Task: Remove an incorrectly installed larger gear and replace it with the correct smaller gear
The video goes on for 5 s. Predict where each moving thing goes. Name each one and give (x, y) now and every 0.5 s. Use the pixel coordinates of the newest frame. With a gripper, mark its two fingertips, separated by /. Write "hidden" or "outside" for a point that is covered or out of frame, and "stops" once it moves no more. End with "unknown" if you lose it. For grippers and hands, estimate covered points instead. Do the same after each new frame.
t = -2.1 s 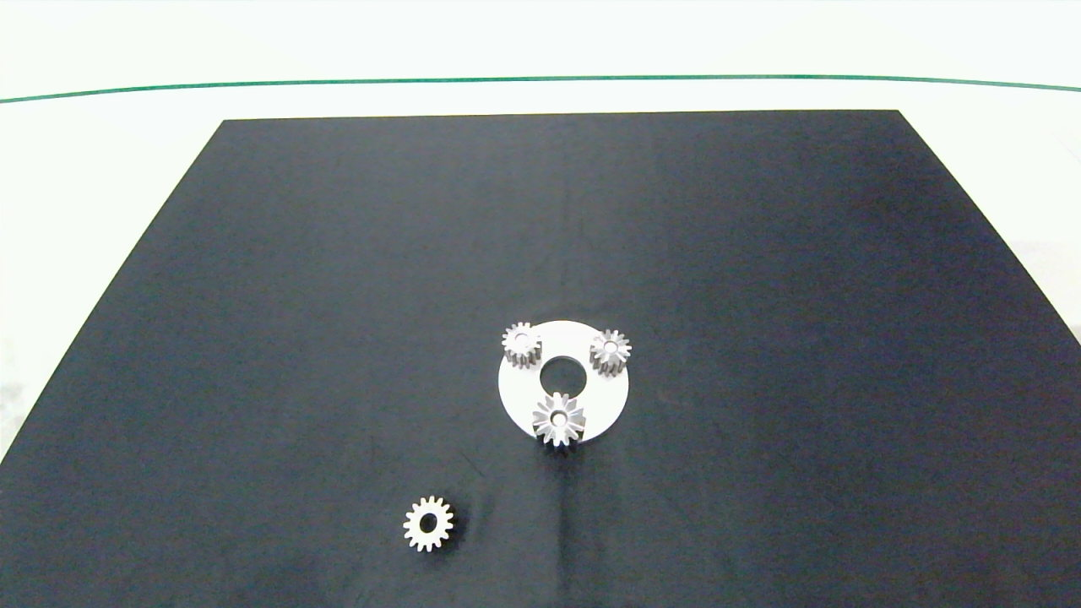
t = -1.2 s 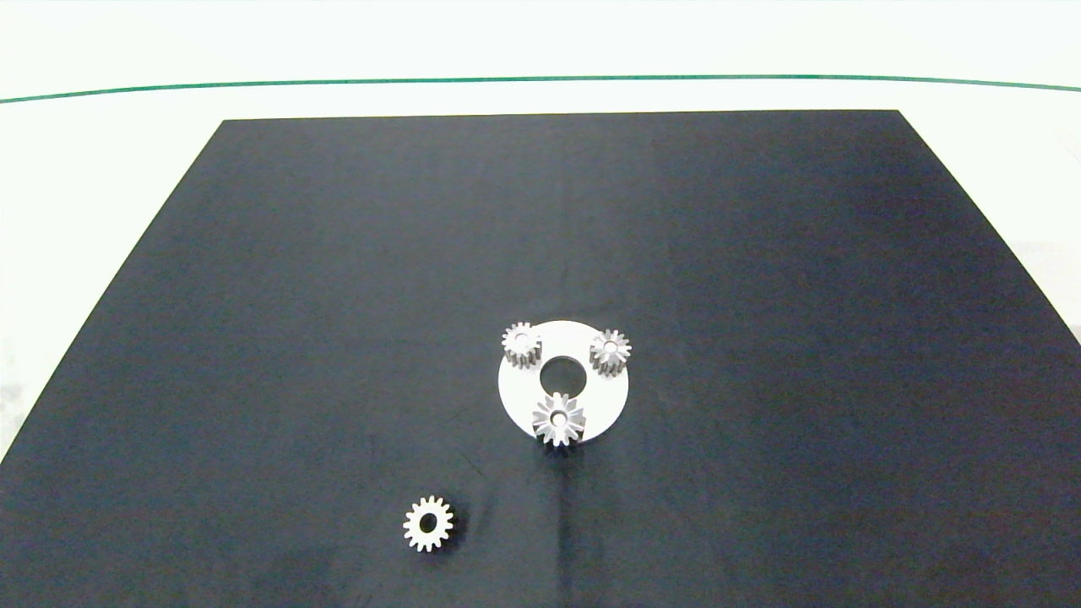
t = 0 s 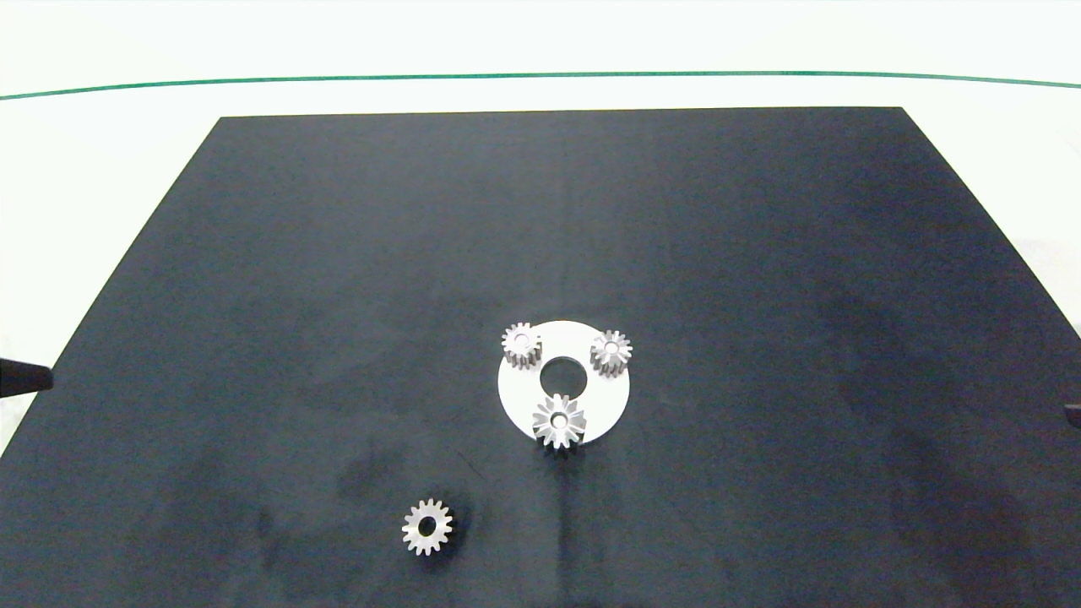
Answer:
left gripper: (52, 383)/(52, 372) (195, 369)/(197, 359) (216, 377)/(217, 367) (188, 379)/(190, 367) (153, 375)/(155, 362) (119, 365)/(121, 352) (88, 360)/(89, 346) (78, 360)/(78, 346) (75, 360)/(75, 346) (72, 358)/(72, 344) (66, 356)/(66, 342)
right gripper: (1066, 417)/(1064, 407) (952, 414)/(948, 404) (913, 423)/(910, 413) (844, 412)/(839, 403) (729, 402)/(728, 392) (631, 415)/(643, 369) (601, 442)/(622, 328) (593, 462)/(602, 337) (586, 485)/(592, 359) (579, 497)/(586, 372) (567, 494)/(576, 374)

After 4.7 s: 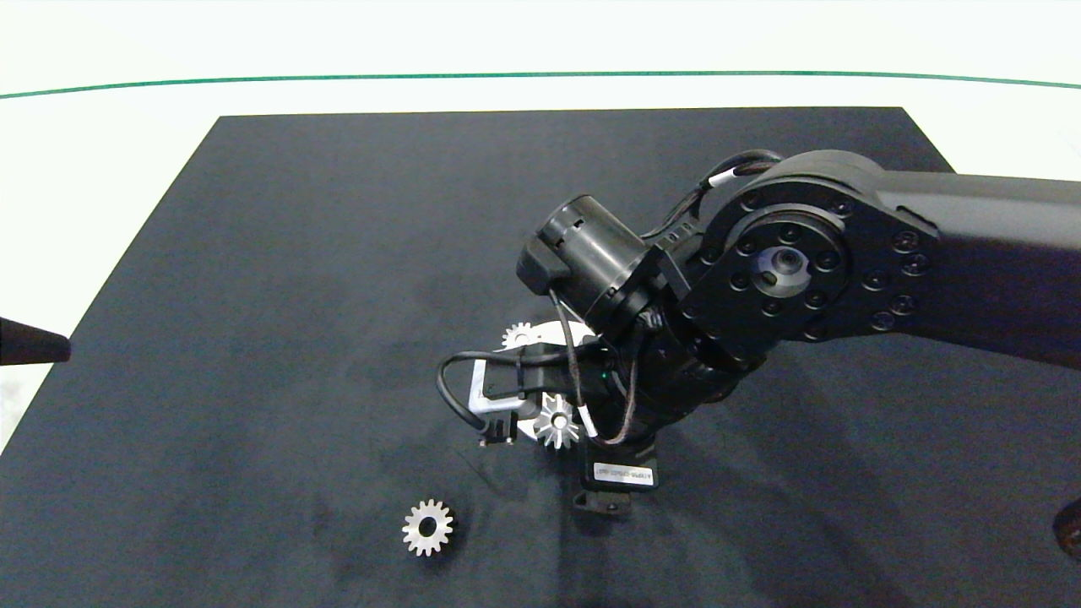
large silver gear: (559, 422) (559, 422) (559, 422) (559, 422) (561, 421) (563, 418) (566, 412) (570, 399) (643, 431) (723, 484) (756, 525)
left gripper: (69, 356)/(69, 343) (62, 355)/(62, 341) (54, 356)/(54, 343) (47, 358)/(47, 344) stops
right gripper: (573, 502)/(581, 378) (561, 488)/(571, 370) (558, 475)/(569, 373) (557, 451)/(566, 394) (558, 445)/(567, 398) (559, 442)/(568, 395) (563, 436)/(571, 388) (564, 426)/(573, 374) (636, 461)/(648, 404) (715, 513)/(731, 455) (747, 554)/(764, 496)

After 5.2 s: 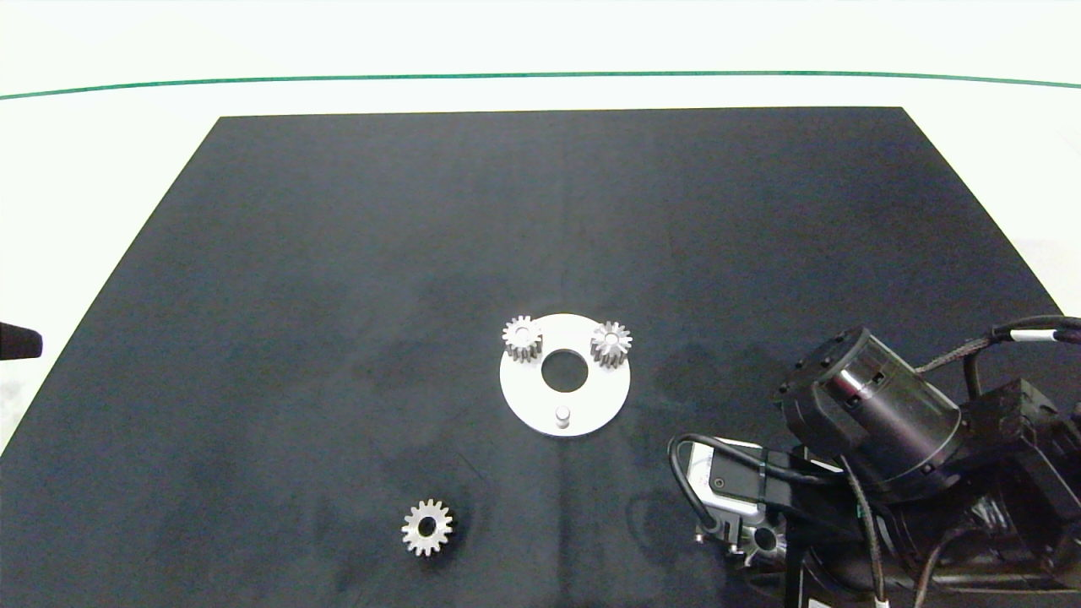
left gripper: (41, 351)/(41, 338) (41, 351)/(41, 338) (46, 353)/(46, 339) (51, 354)/(51, 341) (117, 378)/(117, 364) (235, 390)/(236, 376) (389, 461)/(388, 449) (415, 498)/(410, 458) (420, 530)/(411, 457) (430, 552)/(420, 450) (433, 559)/(423, 455)
right gripper: (752, 567)/(770, 510) (745, 566)/(764, 510) (766, 572)/(789, 490) (789, 578)/(817, 469) (831, 442)/(831, 417) (904, 384)/(900, 374) (922, 367)/(919, 357) stops

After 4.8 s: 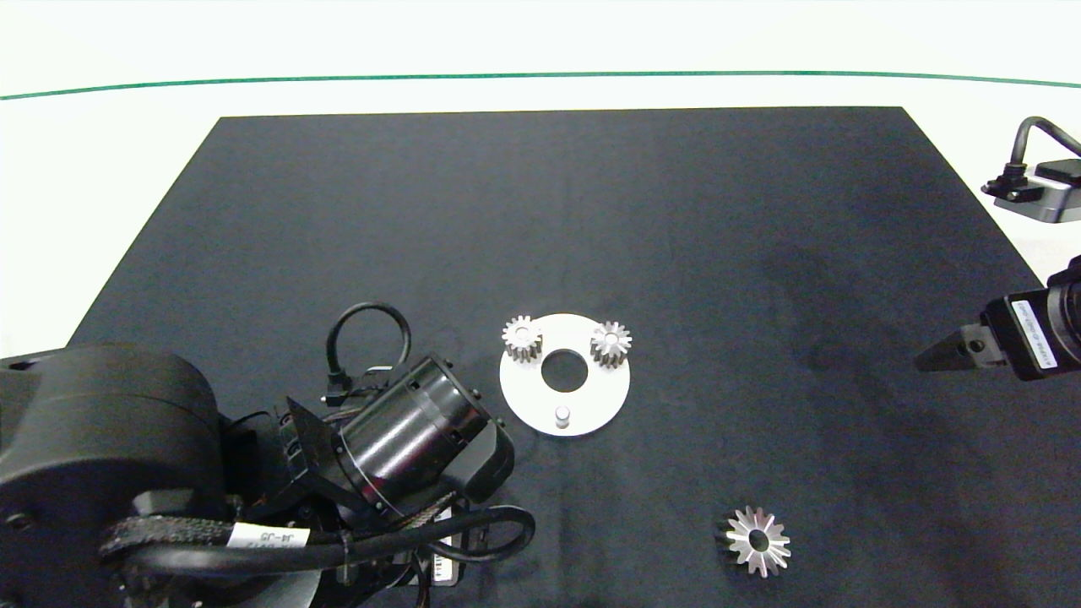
left gripper: (432, 556)/(422, 451) (435, 563)/(425, 461) (436, 566)/(426, 464) (436, 567)/(426, 467) (436, 567)/(426, 470) (435, 565)/(426, 476) (435, 558)/(426, 487) (434, 552)/(427, 498) (432, 549)/(426, 503) (429, 549)/(423, 503) (429, 537)/(423, 491)

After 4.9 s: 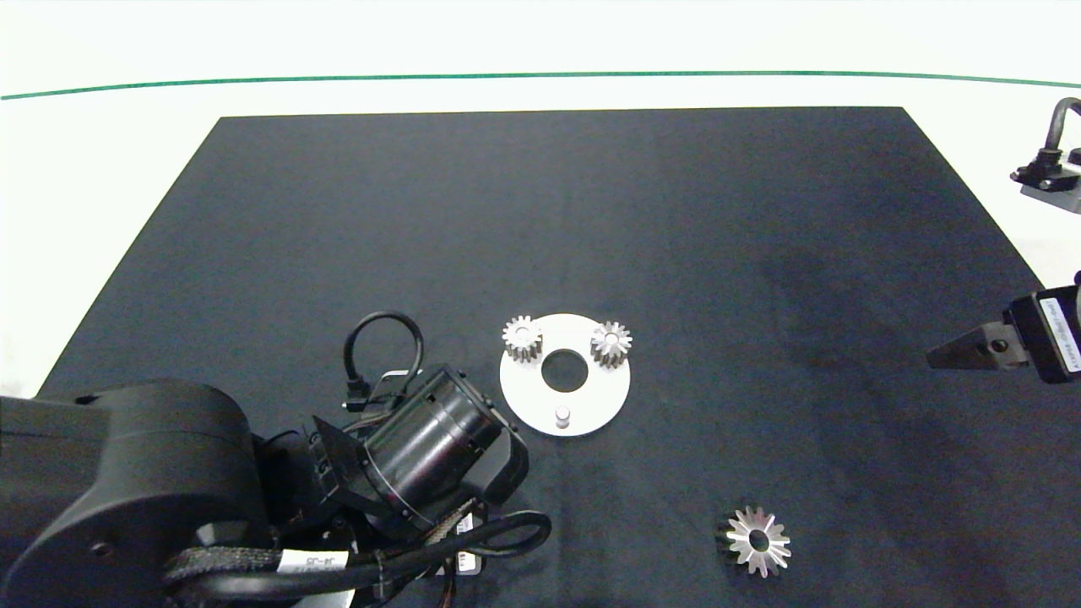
left gripper: (424, 542)/(417, 497) (464, 503)/(458, 457) (503, 464)/(499, 418) (545, 429)/(541, 383) (573, 448)/(573, 402) (574, 442)/(577, 396) (567, 432)/(570, 388) stops
right gripper: (931, 365)/(927, 355) (961, 345)/(958, 335) (992, 326)/(988, 315) (1023, 307)/(1019, 296) (1046, 302)/(1042, 291) stops

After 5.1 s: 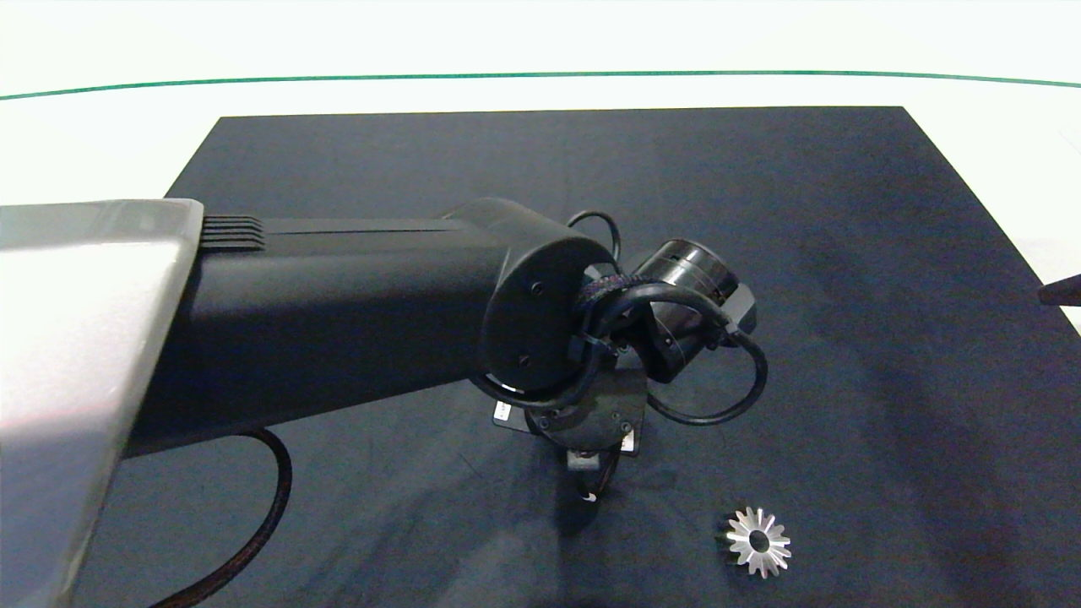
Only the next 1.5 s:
left gripper: (561, 436)/(569, 392) (554, 448)/(570, 375) (530, 436)/(542, 342) (497, 402)/(493, 304)
right gripper: (1040, 302)/(1039, 291) (1040, 303)/(1039, 292) (1034, 307)/(1031, 295) (1022, 312)/(1019, 301)

